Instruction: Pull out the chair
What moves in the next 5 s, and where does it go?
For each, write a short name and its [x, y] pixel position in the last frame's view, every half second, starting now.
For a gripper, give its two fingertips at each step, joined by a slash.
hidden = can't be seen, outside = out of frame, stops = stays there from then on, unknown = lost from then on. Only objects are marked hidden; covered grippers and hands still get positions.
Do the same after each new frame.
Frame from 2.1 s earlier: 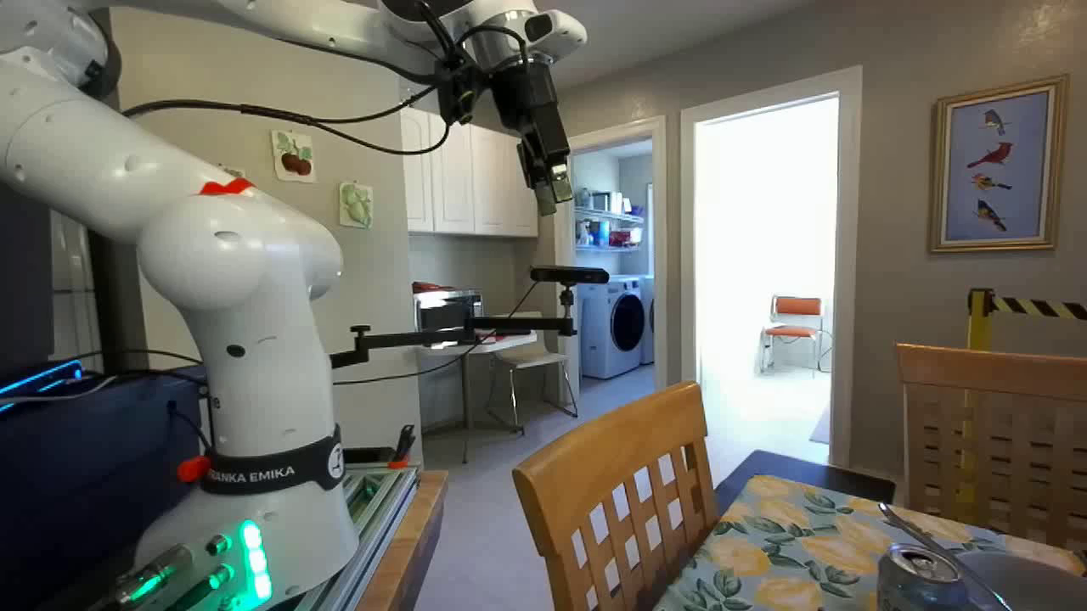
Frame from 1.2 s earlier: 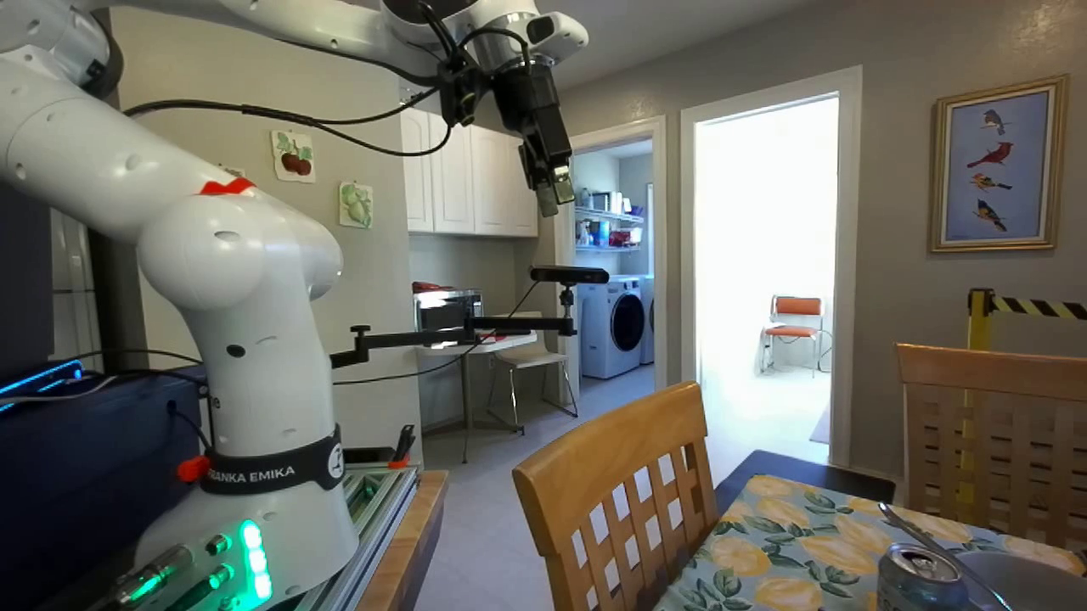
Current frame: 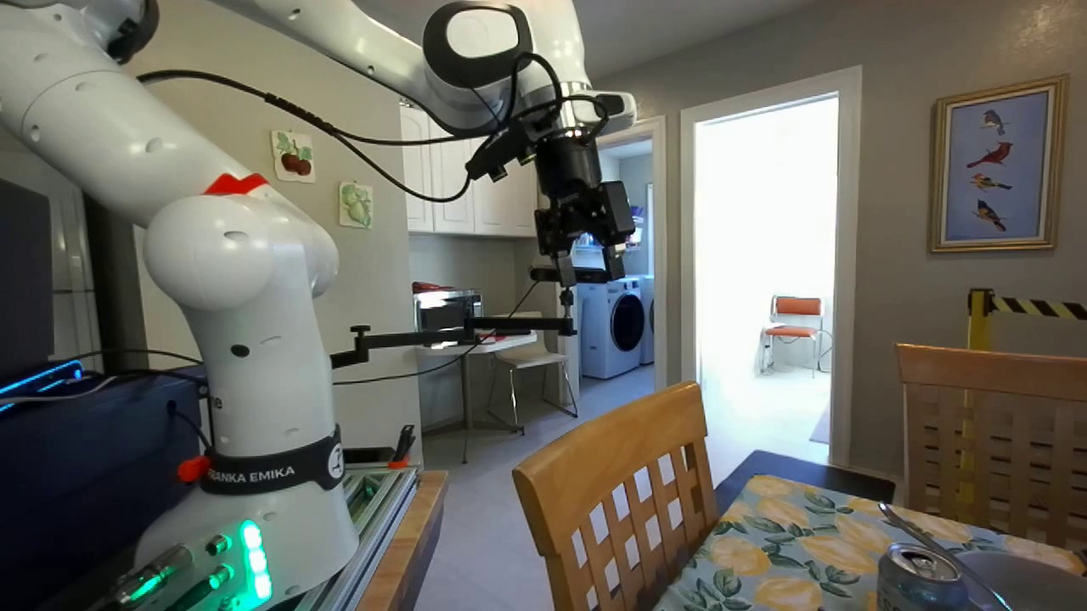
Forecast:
gripper: [618, 279]/[572, 286] [608, 292]/[555, 296] [606, 298]/[554, 301] [608, 314]/[555, 314] [608, 338]/[557, 331] [605, 353]/[556, 341] [606, 376]/[556, 362] [608, 385]/[559, 371] [609, 385]/[559, 370] [621, 379]/[572, 369] [631, 399]/[582, 390]

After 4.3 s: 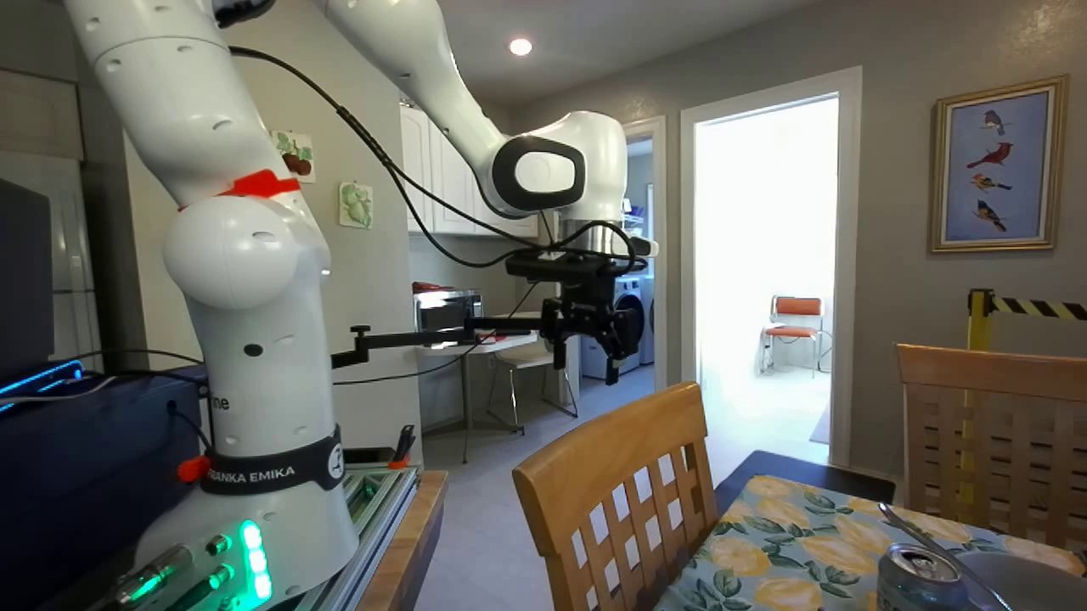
wooden lattice-back chair: [617, 502] [617, 502] [617, 502] [617, 502] [617, 502] [616, 502] [612, 502] [606, 500] [600, 499] [586, 497] [571, 495]
gripper: [612, 383]/[562, 370] [630, 386]/[580, 378] [630, 412]/[582, 402] [637, 428]/[591, 417] [633, 434]/[614, 429] [633, 433]/[616, 429] [628, 430]/[611, 425] [621, 425]/[605, 420] [611, 417]/[595, 412] [595, 410]/[581, 405] [577, 404]/[563, 400]

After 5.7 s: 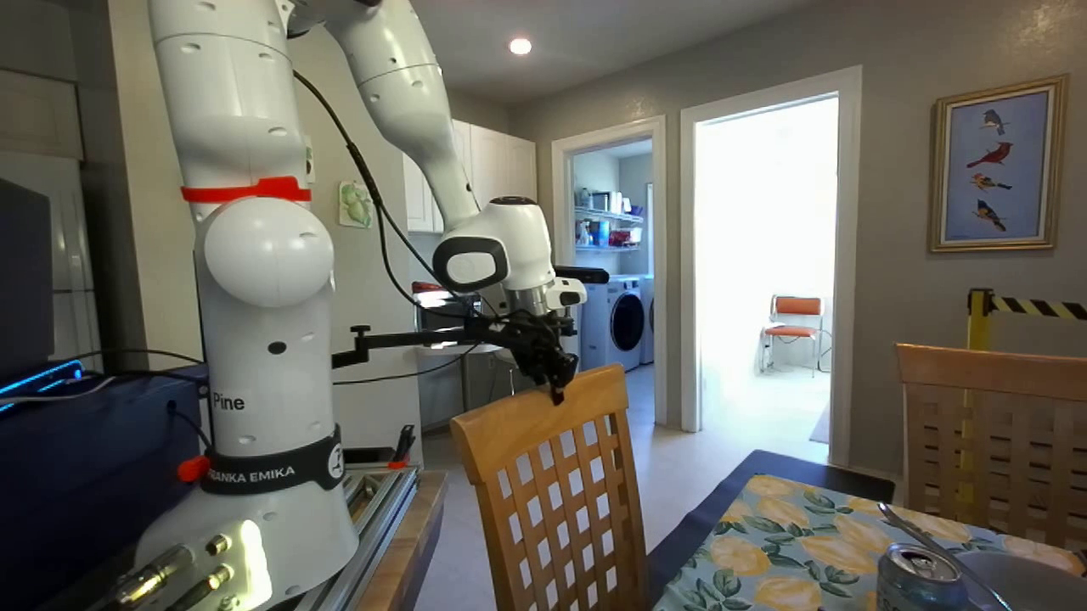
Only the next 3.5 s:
gripper: [558, 400]/[545, 396] [559, 400]/[546, 396] [561, 400]/[547, 396] [561, 400]/[547, 396] [562, 400]/[547, 396] [578, 391]/[547, 377] [574, 380]/[539, 361] [556, 343]/[523, 318]

